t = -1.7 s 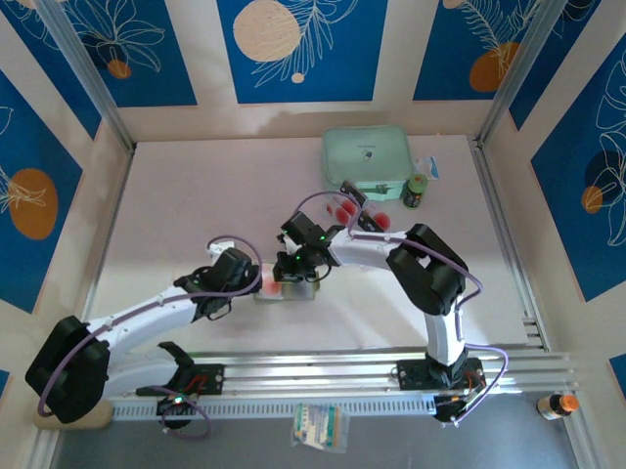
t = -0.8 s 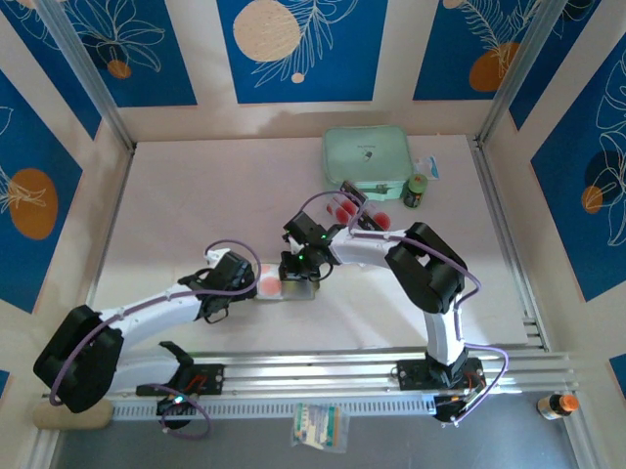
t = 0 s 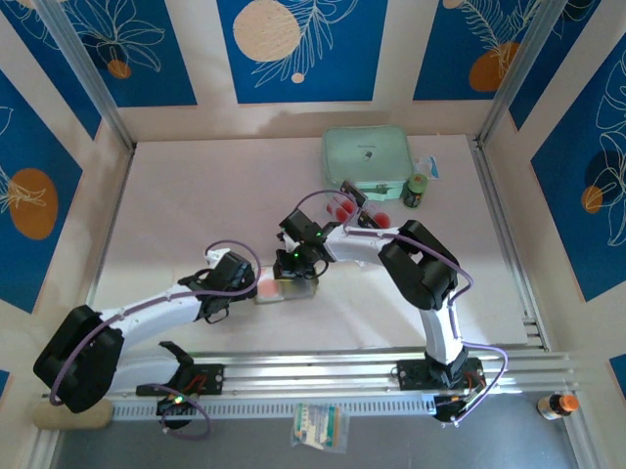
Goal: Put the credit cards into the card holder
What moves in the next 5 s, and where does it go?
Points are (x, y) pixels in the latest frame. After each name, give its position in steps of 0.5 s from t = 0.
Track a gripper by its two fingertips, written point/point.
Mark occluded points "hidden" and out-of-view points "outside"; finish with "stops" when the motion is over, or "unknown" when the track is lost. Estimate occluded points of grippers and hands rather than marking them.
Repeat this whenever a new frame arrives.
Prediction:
robot's left gripper: (213, 287)/(246, 282) (213, 287)/(246, 281) (213, 287)/(246, 281) (214, 287)/(246, 282) (217, 278)/(249, 273) (227, 269)/(259, 263) (246, 273)/(278, 270) (251, 275)/(283, 274) (251, 277)/(283, 275) (251, 278)/(283, 277) (255, 274)/(286, 273)
robot's right gripper: (278, 278)/(279, 278) (279, 277)/(279, 277) (280, 284)/(281, 284) (277, 288)/(277, 288) (282, 273)/(282, 273) (299, 268)/(300, 268) (308, 267)/(309, 267) (307, 267)/(308, 267) (304, 269)/(305, 269) (297, 271)/(297, 271) (295, 271)/(296, 271)

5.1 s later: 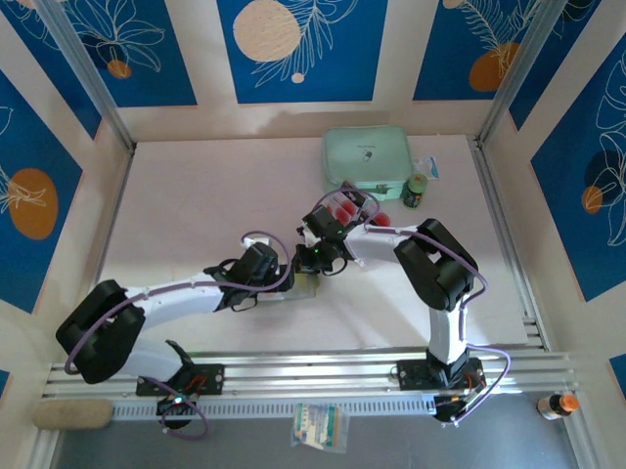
robot's left gripper: (255, 275)/(287, 274) (252, 282)/(282, 281) (250, 282)/(280, 281) (249, 281)/(280, 280) (235, 273)/(268, 270) (219, 275)/(253, 269) (218, 282)/(252, 276) (224, 287)/(258, 282) stops
robot's right gripper: (295, 271)/(296, 271) (295, 270)/(298, 271) (295, 267)/(303, 268) (289, 268)/(297, 270) (272, 264)/(287, 267) (253, 265)/(268, 268) (253, 268)/(268, 272) (251, 267)/(267, 271) (261, 250)/(276, 255) (330, 214)/(347, 214) (371, 213)/(381, 211)

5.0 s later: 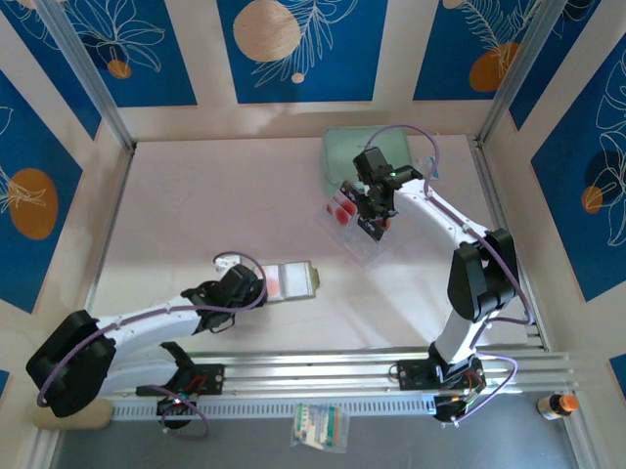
black credit card: (371, 227) (371, 227) (371, 227) (369, 229) (368, 230) (367, 230) (360, 224) (336, 222) (293, 271) (287, 269) (286, 270)
robot's left gripper: (224, 291)/(257, 287) (224, 291)/(257, 287) (224, 291)/(257, 287) (224, 291)/(257, 287) (224, 291)/(257, 287) (224, 291)/(257, 286) (224, 289)/(257, 284) (229, 277)/(263, 273) (230, 282)/(263, 279) (225, 289)/(258, 286) (223, 291)/(256, 288)
robot's right gripper: (371, 213)/(381, 211) (372, 217)/(379, 215) (371, 217)/(376, 216) (368, 219)/(371, 218) (367, 219)/(370, 218) (368, 220)/(368, 220) (363, 217)/(363, 217) (341, 213)/(341, 213) (301, 260)/(301, 260) (295, 260)/(295, 260) (294, 261)/(294, 261)

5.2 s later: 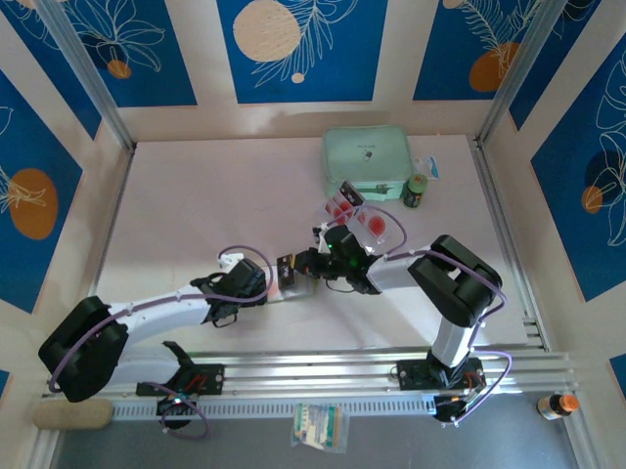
black credit card: (286, 271) (285, 274) (284, 276) (284, 279) (283, 281) (280, 282) (278, 281) (276, 281) stops
robot's right gripper: (294, 263)/(294, 263) (294, 265)/(294, 265) (293, 267)/(293, 267) (294, 274)/(294, 274) (294, 274)/(294, 274) (289, 274)/(289, 274) (287, 271)/(294, 272) (287, 276)/(288, 276) (277, 281)/(277, 281) (277, 276)/(277, 276) (282, 280)/(282, 280)

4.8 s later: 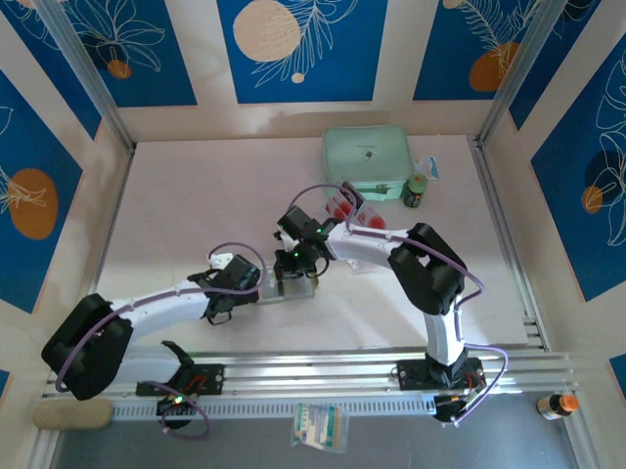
robot's left gripper: (212, 294)/(246, 288) (213, 294)/(246, 288) (211, 290)/(245, 282) (210, 290)/(243, 281) (210, 296)/(243, 288) (210, 296)/(244, 288) (210, 293)/(243, 285) (212, 277)/(246, 267) (215, 278)/(249, 269) stops
robot's right gripper: (280, 277)/(280, 277) (281, 281)/(281, 281) (277, 282)/(277, 282) (279, 283)/(279, 283) (282, 287)/(282, 287) (278, 289)/(278, 289) (278, 286)/(278, 286) (290, 268)/(290, 268) (285, 272)/(285, 272) (281, 273)/(281, 273) (275, 274)/(275, 274)

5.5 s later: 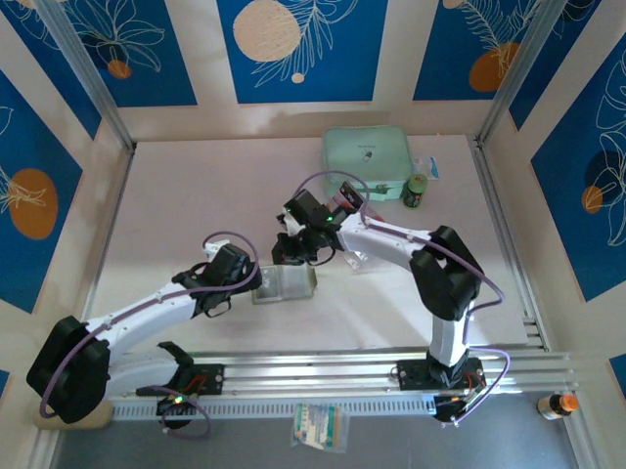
robot's left gripper: (217, 280)/(251, 272) (216, 280)/(249, 269) (211, 279)/(243, 264) (210, 277)/(242, 262) (221, 265)/(253, 253) (234, 263)/(265, 253) (242, 260)/(273, 250) (246, 268)/(276, 259) (250, 268)/(279, 259) (256, 260)/(283, 251) (269, 252)/(294, 242)
robot's right gripper: (276, 262)/(278, 262) (284, 240)/(292, 243) (284, 211)/(291, 218) (279, 214)/(284, 219) (295, 250)/(296, 250) (295, 265)/(295, 265) (304, 278)/(304, 278) stops

